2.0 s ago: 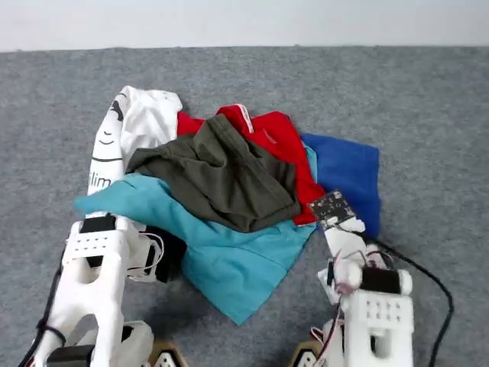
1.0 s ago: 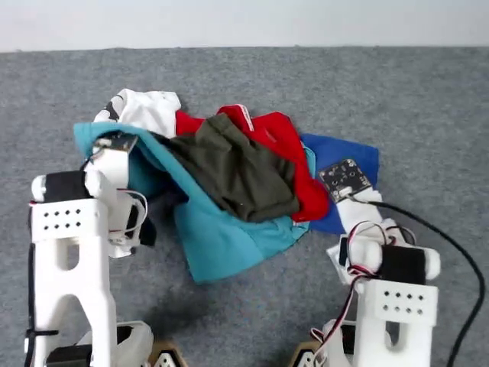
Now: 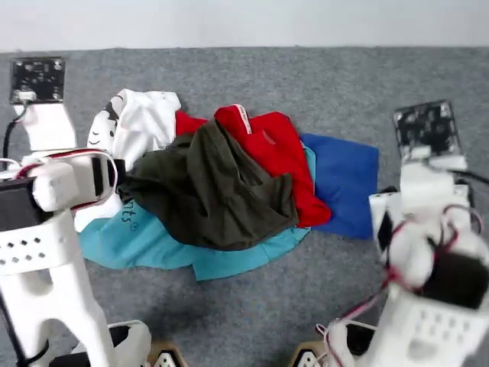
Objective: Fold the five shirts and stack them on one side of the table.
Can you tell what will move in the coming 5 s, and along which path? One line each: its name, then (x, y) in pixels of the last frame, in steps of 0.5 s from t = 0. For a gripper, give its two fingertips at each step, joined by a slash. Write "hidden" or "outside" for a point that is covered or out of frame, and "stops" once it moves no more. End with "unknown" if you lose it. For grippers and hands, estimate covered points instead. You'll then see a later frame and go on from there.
olive green shirt: (215, 191) (215, 191) (213, 191) (212, 191) (120, 172) (48, 159) (49, 172) (48, 176) (47, 176) stops
white printed shirt: (125, 150) (125, 150) (123, 151) (121, 151) (91, 150) (68, 149) (72, 149) (73, 149) (73, 149) (73, 149) hidden
red shirt: (258, 154) (258, 154) (254, 154) (251, 154) (240, 156) (231, 157) (231, 157) (231, 157) (229, 158) (170, 147) (50, 128)
teal shirt: (199, 210) (199, 210) (198, 210) (197, 210) (195, 209) (193, 208) (193, 208) (193, 208) (193, 208) (157, 200) (126, 193)
royal blue shirt: (302, 185) (302, 185) (302, 185) (302, 185) (302, 185) (302, 185) (302, 185) (302, 185) (302, 185) (256, 187) (241, 187)
left gripper: (122, 180)/(103, 180) (131, 174)/(103, 172) (171, 168)/(147, 164) (210, 162)/(191, 157) (96, 149)/(85, 150) (12, 137)/(4, 143) (53, 131)/(23, 139) (207, 168)/(167, 159) (228, 183)/(210, 177) (153, 157)/(141, 157) (0, 138)/(0, 144)
right gripper: (388, 193)/(403, 191) (390, 195)/(403, 199) (387, 201)/(400, 206) (384, 208)/(397, 213) (384, 208)/(397, 213) (384, 208)/(397, 213) (384, 208)/(397, 213) (379, 219)/(392, 223) stops

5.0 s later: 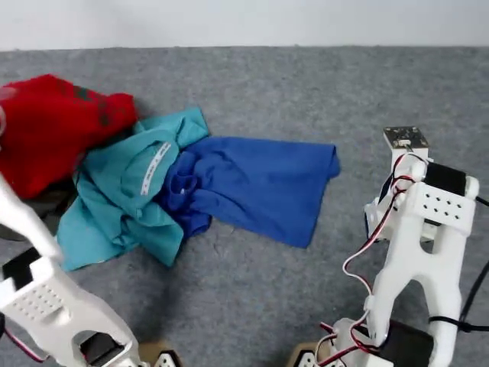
olive green shirt: (44, 177) (40, 176) (36, 175) (32, 174) (32, 174) (32, 174) (28, 173) (16, 168) (11, 161) stops
red shirt: (50, 128) (47, 133) (45, 137) (42, 141) (56, 143) (59, 146) (52, 148) (42, 154) (40, 161) stops
teal shirt: (126, 193) (111, 192) (96, 192) (80, 191) (94, 192) (99, 193) (94, 194) (79, 200) (75, 205) stops
royal blue shirt: (241, 187) (230, 189) (220, 191) (210, 193) (210, 193) (210, 193) (209, 193) (205, 193) stops
left gripper: (0, 138)/(0, 144) (1, 148)/(0, 154) (3, 159)/(0, 165) (4, 170)/(0, 176) (20, 155)/(0, 165) (79, 161)/(46, 167) (89, 180)/(62, 187) (33, 194)/(20, 202) (35, 200)/(19, 208) (63, 171)/(37, 180) (73, 157)/(46, 165)
right gripper: (378, 222)/(391, 226) (378, 222)/(391, 226) (378, 222)/(391, 226) (378, 222)/(391, 226) (371, 219)/(385, 223) (333, 215)/(348, 214) (261, 214)/(278, 204) (189, 199)/(209, 180) (134, 207)/(153, 185) (139, 204)/(148, 195) (170, 174)/(178, 167)

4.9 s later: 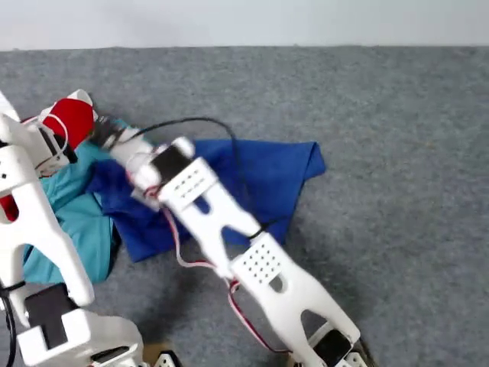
royal blue shirt: (205, 193) (210, 177) (306, 176) (307, 177) (309, 179) (309, 180) (309, 180) (306, 175) (287, 163) (262, 136) (263, 118)
left gripper: (73, 157)/(46, 164) (75, 159)/(47, 167) (83, 162)/(55, 170) (184, 192)/(159, 187) (286, 221)/(264, 204) (325, 243)/(307, 222) (325, 238)/(314, 226) (304, 198)/(295, 192) (266, 141)/(256, 137) (204, 83)/(193, 80) (138, 28)/(122, 26)
right gripper: (145, 190)/(153, 182) (271, 111)/(281, 109) (439, 130)/(449, 135) (443, 143)/(453, 149) (448, 157)/(457, 163) (449, 162)/(458, 168) (449, 162)/(458, 168) (438, 167)/(447, 173) (390, 155)/(400, 158) (368, 92)/(380, 91) (416, 57)/(434, 58)

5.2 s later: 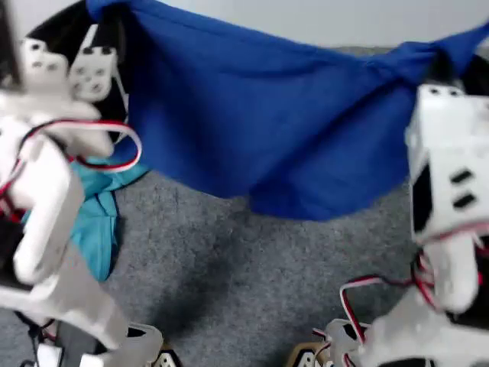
royal blue shirt: (267, 115) (277, 104) (292, 82) (305, 126) (318, 161) (323, 168) (326, 172) stops
left gripper: (115, 9)/(96, 8) (141, 6)/(123, 5) (150, 20)/(131, 20) (161, 70)/(135, 70) (228, 144)/(200, 134) (282, 179)/(256, 164) (305, 192)/(280, 177) (319, 201)/(295, 186) (316, 201)/(303, 192) (314, 198)/(293, 185) (314, 207)/(296, 195)
right gripper: (442, 54)/(462, 57) (438, 30)/(457, 32) (428, 27)/(444, 28) (410, 96)/(424, 97) (396, 182)/(409, 185) (410, 229)/(421, 234) (428, 258)/(438, 265) (432, 264)/(441, 271) (432, 264)/(441, 271) (429, 266)/(438, 273) (428, 266)/(437, 273)

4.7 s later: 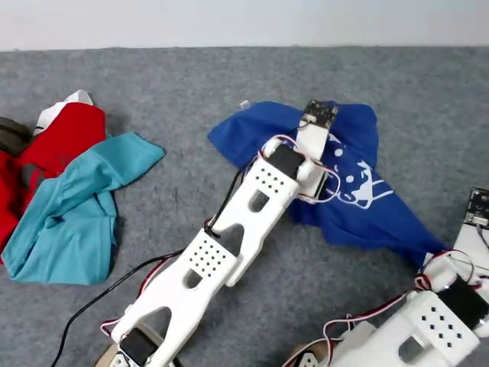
left gripper: (313, 202)/(290, 187) (315, 211)/(300, 200) (315, 203)/(305, 196) (307, 159)/(284, 149) (307, 192)/(283, 177) (311, 211)/(289, 194) (314, 214)/(304, 206) (301, 159)/(291, 154) (287, 132)/(276, 127) (281, 151)/(271, 147) (272, 143)/(262, 139)
right gripper: (428, 266)/(437, 273) (428, 266)/(437, 273) (428, 266)/(437, 273) (427, 266)/(437, 274) (412, 261)/(433, 272) (409, 260)/(432, 271) (409, 260)/(432, 271) (409, 260)/(432, 271) (389, 261)/(413, 271) (358, 266)/(380, 272) (367, 258)/(382, 262)

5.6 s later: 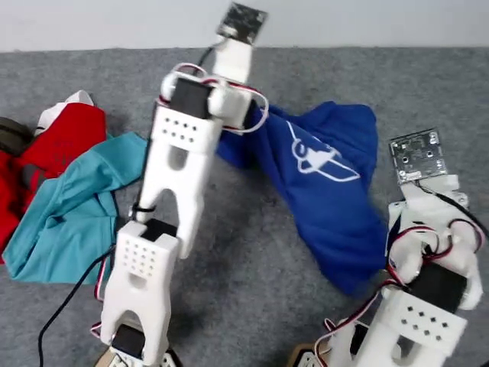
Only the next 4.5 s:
royal blue shirt: (321, 176) (313, 172) (313, 172) (303, 159) (294, 156) (281, 180) (281, 151) (290, 76) (290, 65) (287, 96)
left gripper: (246, 119)/(235, 115) (241, 128)/(231, 125) (243, 131)/(232, 128) (230, 111)/(219, 108) (212, 80)/(200, 76) (193, 72)/(182, 67) (179, 48)/(167, 44) (164, 0)/(151, 0) (170, 0)/(157, 0) (182, 9)/(170, 6)
right gripper: (393, 226)/(416, 231) (325, 269)/(348, 260) (313, 269)/(325, 261) (346, 222)/(358, 216) (389, 190)/(405, 187) (409, 187)/(426, 185) (407, 119)/(424, 118) (405, 0)/(422, 0) (409, 0)/(424, 0) (393, 46)/(409, 44)

